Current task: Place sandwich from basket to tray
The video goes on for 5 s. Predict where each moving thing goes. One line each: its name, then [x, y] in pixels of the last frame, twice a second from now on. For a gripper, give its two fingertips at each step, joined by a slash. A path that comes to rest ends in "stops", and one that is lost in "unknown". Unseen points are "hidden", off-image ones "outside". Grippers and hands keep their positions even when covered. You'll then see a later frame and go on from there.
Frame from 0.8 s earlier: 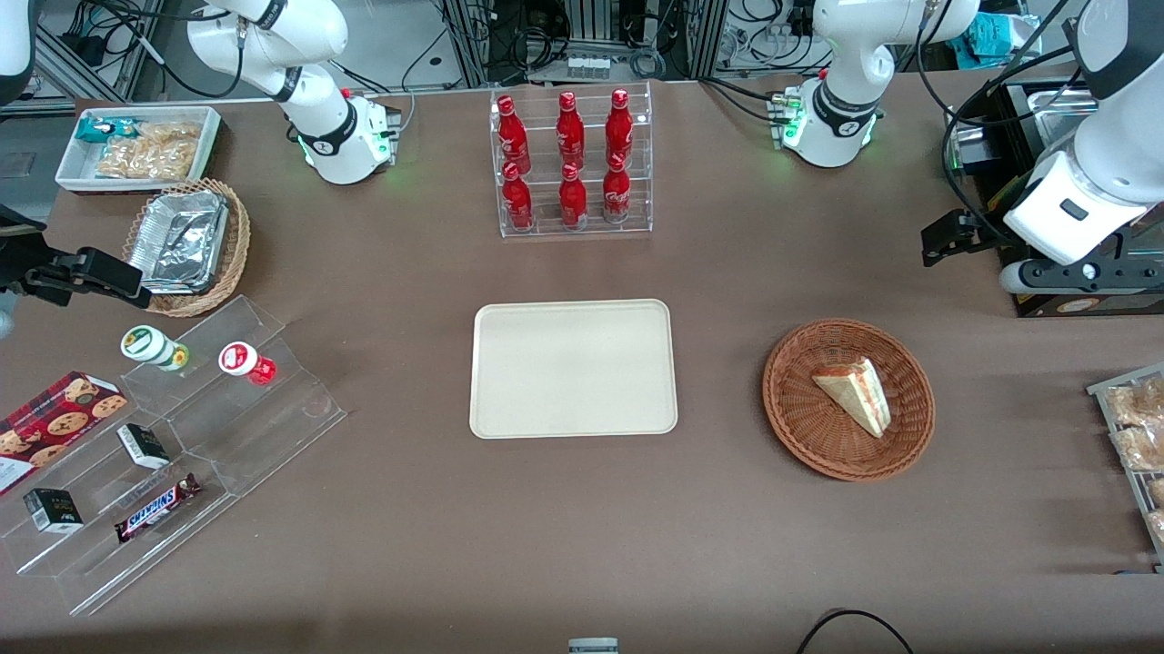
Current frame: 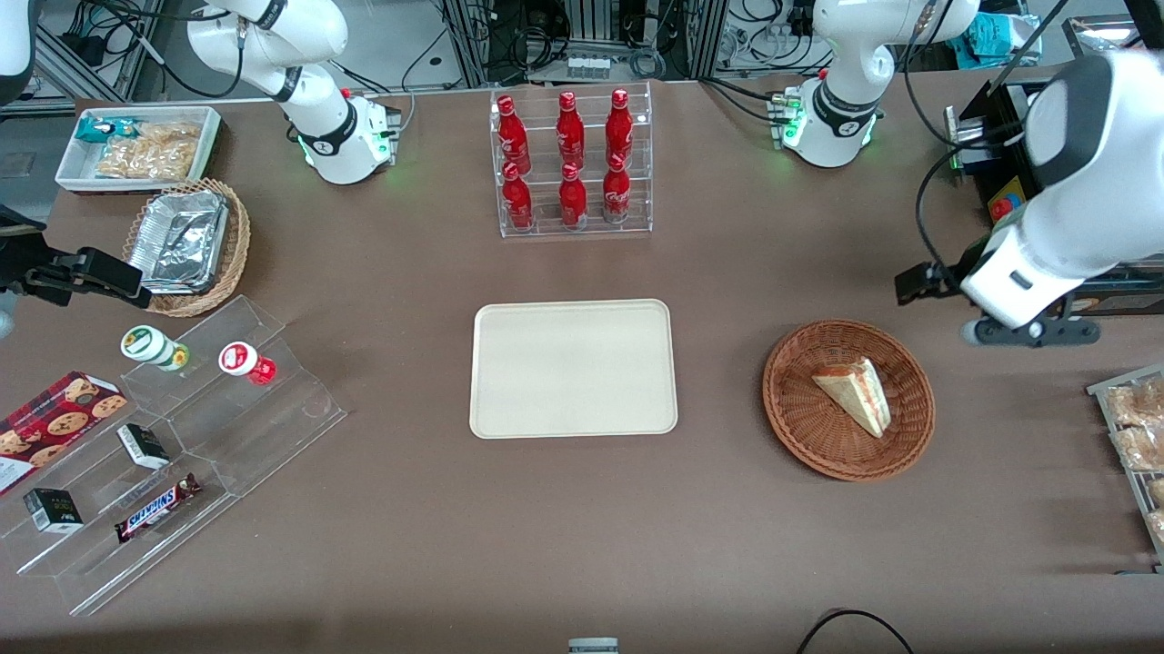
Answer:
triangular sandwich: [857, 392] [857, 392] [857, 392] [857, 392] [857, 390] [857, 387] [818, 390] hidden [595, 383] [584, 377] [575, 371]
gripper: [902, 300]/[967, 300] [862, 357]/[916, 352] [867, 381]/[899, 348] [863, 397]/[888, 358] [849, 406]/[870, 367] [853, 382]/[860, 371] [834, 372]/[841, 370] [716, 373]/[725, 372] [623, 361]/[630, 360] [578, 357]/[586, 355] [567, 357]/[586, 354]

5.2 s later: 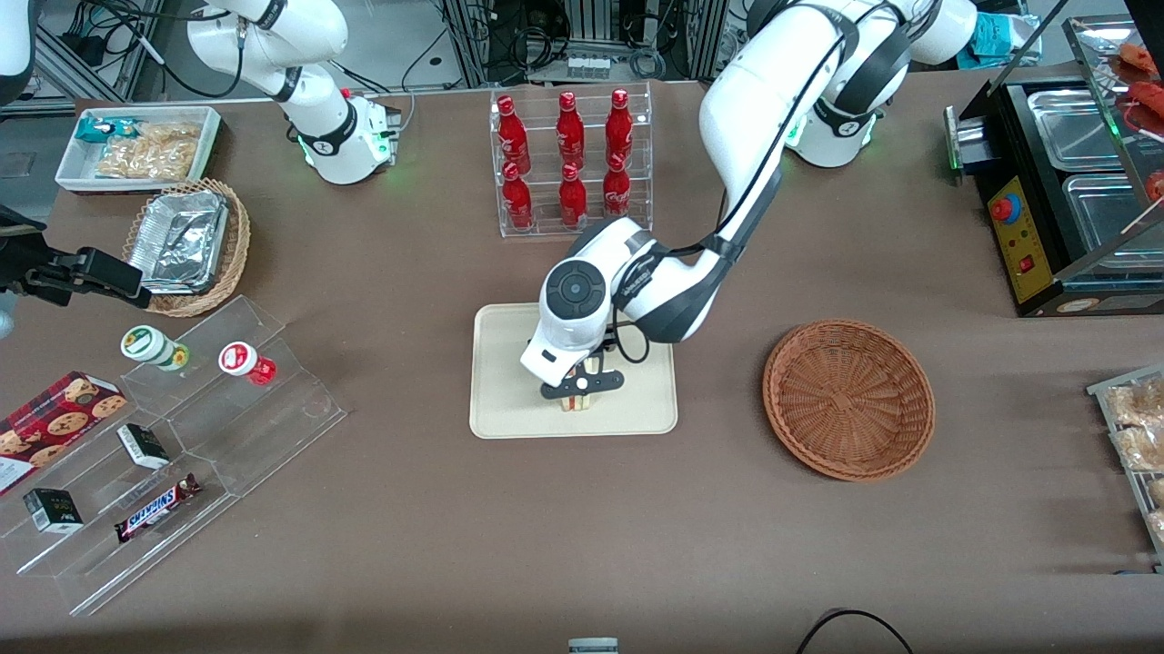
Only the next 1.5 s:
gripper: [556, 360]/[591, 354] [638, 368]/[690, 349] [756, 365]/[813, 349] [845, 304]/[910, 296]

